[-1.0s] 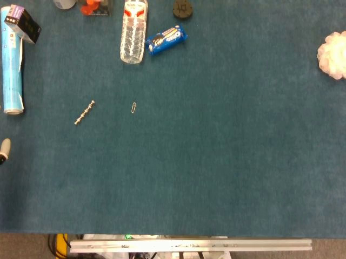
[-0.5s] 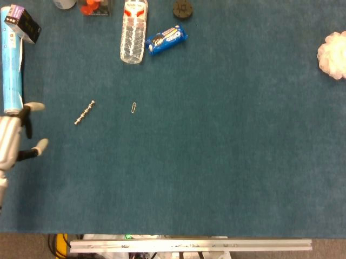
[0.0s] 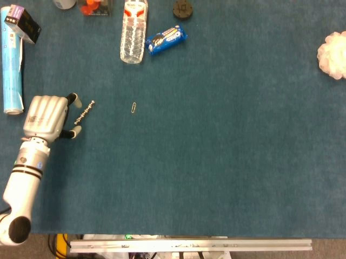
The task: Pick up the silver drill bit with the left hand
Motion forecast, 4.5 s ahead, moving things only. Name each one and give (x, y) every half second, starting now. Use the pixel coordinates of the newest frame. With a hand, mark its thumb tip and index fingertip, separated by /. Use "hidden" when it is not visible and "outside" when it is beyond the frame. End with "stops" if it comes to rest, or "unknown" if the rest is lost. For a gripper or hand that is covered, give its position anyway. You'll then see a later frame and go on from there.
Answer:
silver drill bit: (85, 112) (85, 112) (84, 112) (82, 109) (82, 109) (82, 109) (82, 109) (82, 109) (86, 105) (104, 105)
silver five-fingered robot hand: (80, 127)/(80, 106) (79, 124)/(78, 105) (79, 123)/(78, 103) (72, 115)/(69, 98) (71, 117)/(69, 106) (71, 114)/(69, 109) (70, 114)/(70, 110) (71, 114)/(70, 110) (74, 110)/(73, 107) (91, 110)/(90, 107)

